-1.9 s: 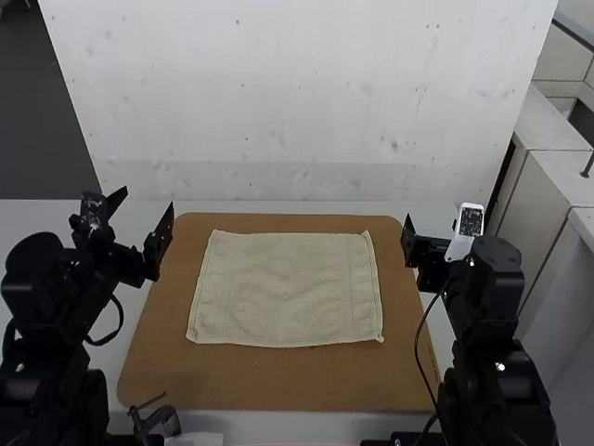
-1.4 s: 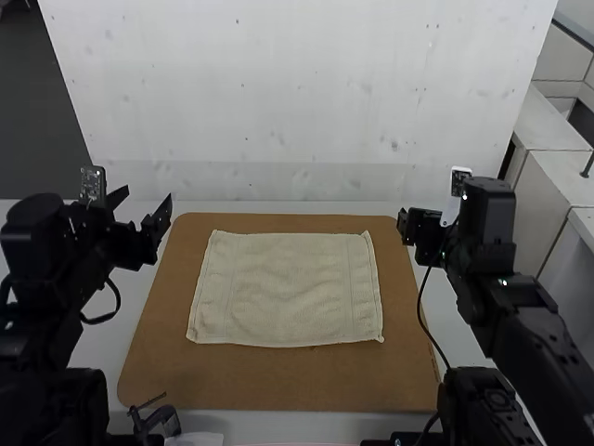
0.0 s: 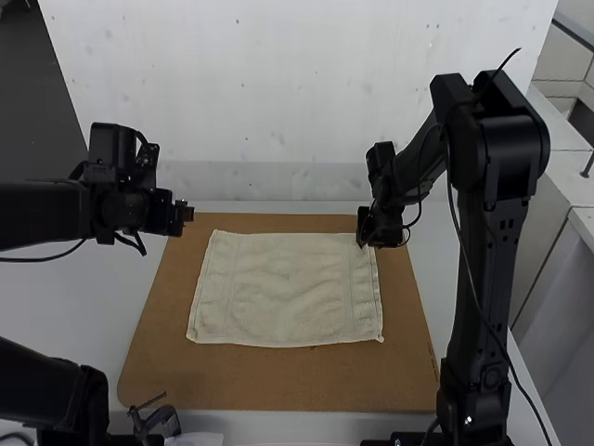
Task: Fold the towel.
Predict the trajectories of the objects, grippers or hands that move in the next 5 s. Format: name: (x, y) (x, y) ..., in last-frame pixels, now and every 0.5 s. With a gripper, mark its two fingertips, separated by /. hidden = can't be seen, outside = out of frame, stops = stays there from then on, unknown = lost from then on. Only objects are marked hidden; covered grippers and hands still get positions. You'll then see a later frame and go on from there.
beige towel: (286, 288) (286, 288) (286, 288) (286, 288) (289, 285) (293, 260) (295, 249) (293, 262) (295, 274) (297, 282) (297, 286)
left gripper: (184, 203)/(193, 214) (205, 211)/(214, 225) (218, 224)/(223, 244) (217, 237)/(217, 247) (217, 240)/(216, 248) (219, 209)/(219, 215) (218, 197)/(218, 204) (209, 219)/(210, 227) (210, 249)/(211, 256) (213, 269)/(213, 276) (216, 269)/(218, 283)
right gripper: (361, 247)/(369, 228) (361, 246)/(363, 237) (361, 245)/(362, 239) (361, 245)/(362, 239) (360, 238)/(361, 232) (362, 211)/(363, 206) (366, 207)/(368, 202) (372, 236)/(374, 230) (373, 254)/(375, 247) (372, 263)/(374, 257) (369, 269)/(375, 258)

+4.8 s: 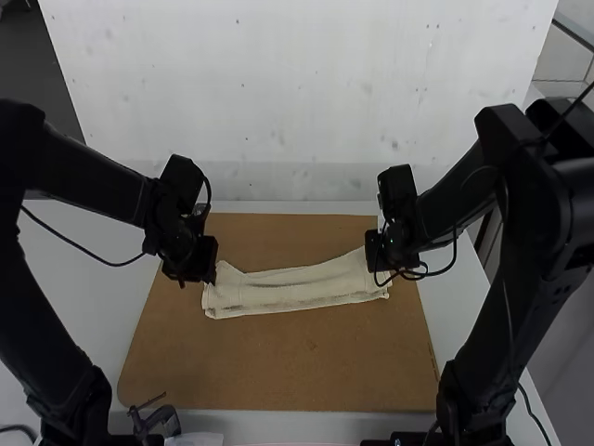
beige towel: (297, 285) (297, 288) (297, 288) (300, 288) (325, 282) (367, 272) (368, 269) (346, 267) (339, 267) stops
left gripper: (213, 277)/(213, 283) (219, 256)/(225, 283) (195, 181)/(207, 195) (192, 193)/(204, 207) (192, 198)/(203, 211) (192, 200)/(204, 213) (192, 206)/(203, 219) (190, 213)/(201, 226) stops
right gripper: (371, 268)/(373, 261) (366, 270)/(377, 255) (366, 261)/(379, 243) (375, 274)/(382, 261) (400, 268)/(403, 262) (440, 255)/(443, 250) (416, 250)/(419, 245) (342, 250)/(344, 244) (312, 252)/(315, 246) (310, 249)/(319, 238) (303, 256)/(314, 239)

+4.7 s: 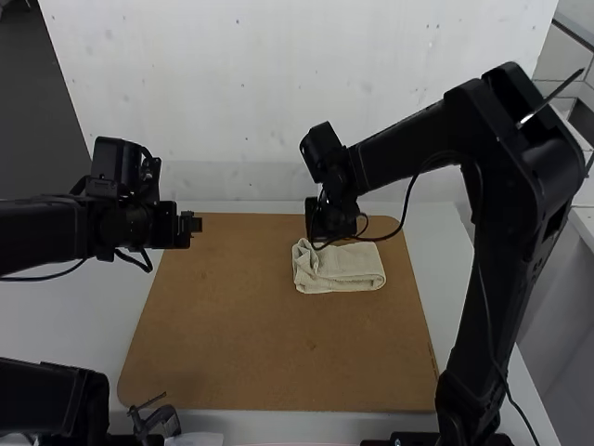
left gripper: (191, 213)/(201, 225) (191, 210)/(201, 222) (190, 208)/(201, 220) (192, 203)/(204, 213) (185, 198)/(206, 205) (162, 180)/(200, 189) (137, 159)/(185, 169) (83, 155)/(139, 154) (61, 170)/(119, 163) (97, 188)/(149, 193) (113, 191)/(163, 203)
right gripper: (314, 243)/(325, 230) (296, 265)/(307, 245) (287, 275)/(298, 252) (341, 220)/(357, 205) (389, 183)/(414, 177) (421, 176)/(465, 179) (427, 177)/(479, 183) (423, 182)/(474, 187) (421, 182)/(472, 188) (418, 190)/(469, 194) (412, 208)/(463, 209)

